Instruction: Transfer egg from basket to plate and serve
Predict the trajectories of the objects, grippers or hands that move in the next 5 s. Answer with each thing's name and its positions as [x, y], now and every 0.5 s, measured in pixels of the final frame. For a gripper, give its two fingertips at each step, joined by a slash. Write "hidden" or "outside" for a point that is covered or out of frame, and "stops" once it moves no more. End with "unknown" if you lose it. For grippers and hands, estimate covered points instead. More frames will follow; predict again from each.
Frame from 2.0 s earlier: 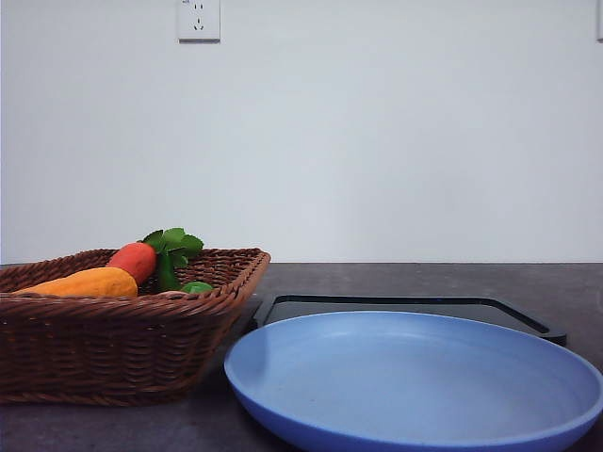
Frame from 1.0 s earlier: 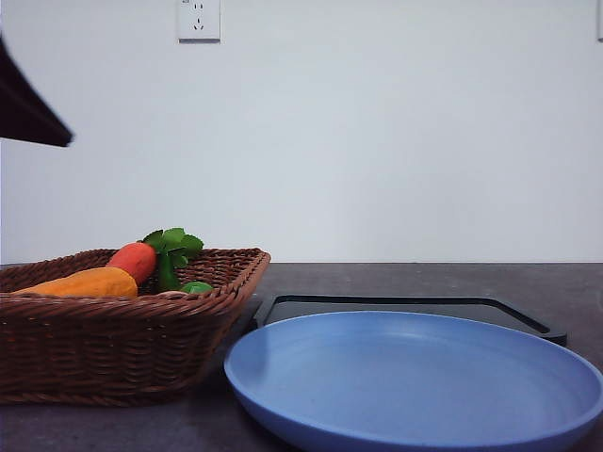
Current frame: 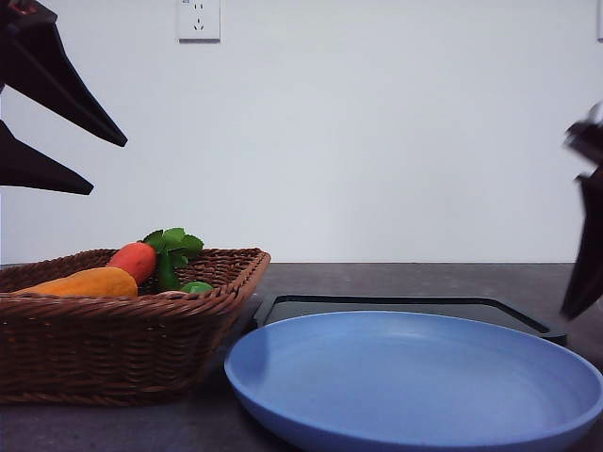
blue plate: [414, 384] [414, 384] [412, 375] [468, 296] [493, 265] [494, 265] [496, 267] [484, 279] [455, 292] [454, 297] [453, 301]
brown egg: [171, 315] [171, 315] [171, 315] [171, 315] [171, 315] [166, 315] [169, 282] [237, 170] [341, 116] [356, 191] [371, 266]
robot's left gripper: [99, 177]/[123, 143] [100, 177]/[123, 143] [94, 187]/[124, 145] [116, 235]/[161, 196] [163, 324]/[212, 293] [163, 344]/[202, 324] [168, 338]/[193, 326] [269, 131]/[290, 110] [390, 171]/[417, 161] [401, 272]/[452, 270] [386, 167]/[439, 148]
robot's right gripper: [578, 323]/outside [522, 375]/[547, 392] [531, 371]/[531, 371] [597, 269]/[597, 269] outside outside outside [600, 263]/[600, 263] [580, 282]/[580, 282] [581, 283]/[581, 283] [590, 294]/[590, 294]

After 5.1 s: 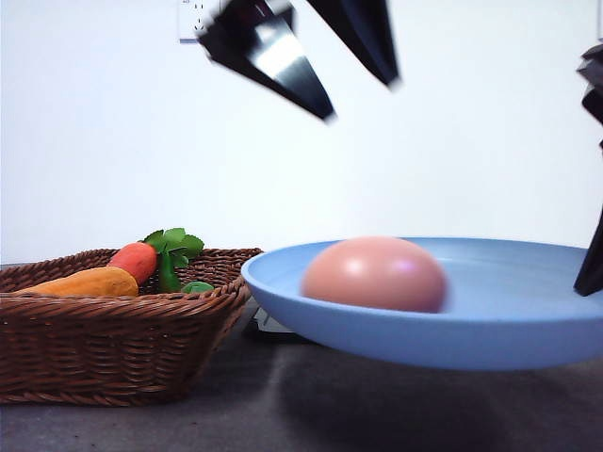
blue plate: [453, 302] [417, 277] [395, 287] [388, 301] stops
brown egg: [374, 281] [423, 268] [399, 283] [391, 297] stops
robot's left gripper: [365, 111]/[415, 84] outside outside outside outside [123, 35]/[123, 35] [87, 55]/[87, 55] [62, 89]/[62, 89] outside outside outside
robot's right gripper: [586, 301]/[586, 301] [515, 272]/[515, 272] [471, 313]/[471, 313] [457, 299]/[475, 314] [522, 201]/[522, 201] [563, 59]/[563, 59] [548, 111]/[548, 111] [541, 112]/[541, 112] [540, 107]/[540, 107] stops

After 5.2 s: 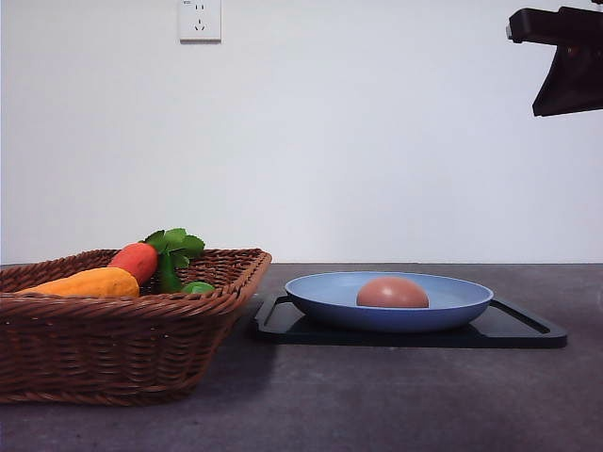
robot's right gripper: [540, 106]/[540, 106] [540, 106]/[540, 106] [540, 106]/[540, 106] outside outside outside outside stops

